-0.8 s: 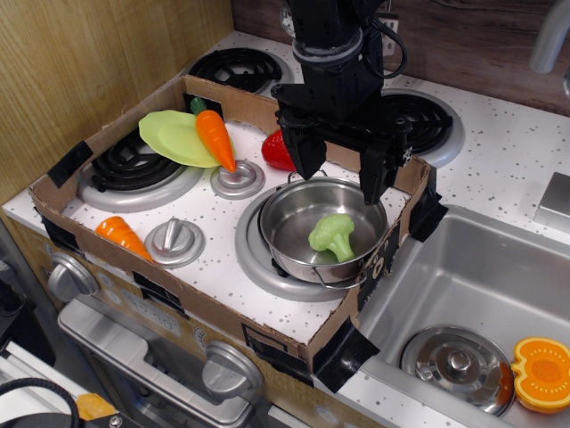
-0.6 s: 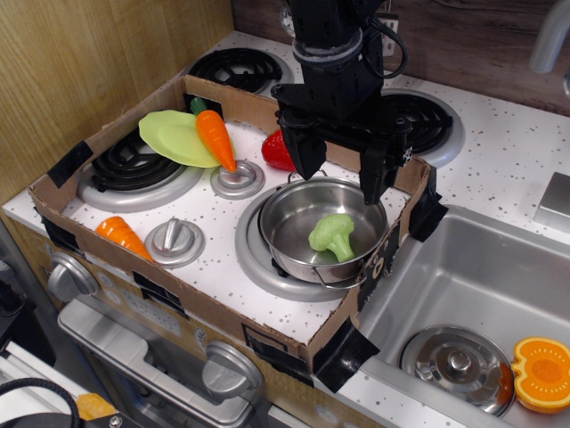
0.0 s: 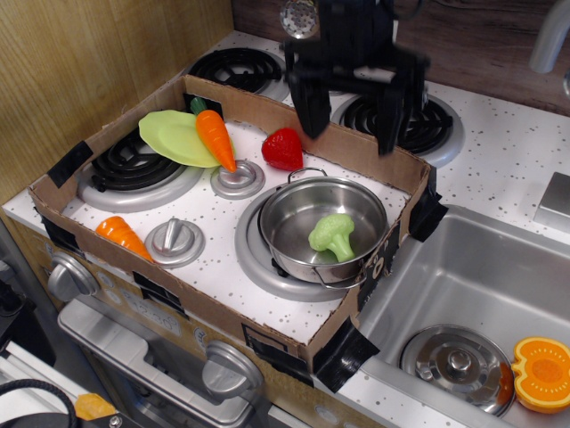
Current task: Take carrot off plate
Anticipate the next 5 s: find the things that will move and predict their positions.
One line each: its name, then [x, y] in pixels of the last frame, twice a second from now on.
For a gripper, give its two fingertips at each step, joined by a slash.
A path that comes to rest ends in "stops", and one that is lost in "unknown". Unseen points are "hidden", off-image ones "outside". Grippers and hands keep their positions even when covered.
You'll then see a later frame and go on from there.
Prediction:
orange carrot with green stem: [214, 136] [214, 136] [214, 136] [214, 136] [214, 136] [216, 128] [218, 121] [220, 114] [215, 122] [224, 148] [238, 187]
light green plate: [185, 138] [185, 138] [185, 138] [185, 138] [185, 138] [190, 138] [195, 137] [200, 137] stops
black robot gripper: [313, 136]/[386, 153] [278, 102]/[354, 105] [224, 95]/[293, 95] [201, 122]/[261, 127] [192, 111]/[248, 117] [193, 108]/[245, 115] [195, 106]/[242, 113] [196, 104]/[239, 111] [186, 110]/[232, 117] [184, 141]/[231, 142] [189, 189]/[235, 180]

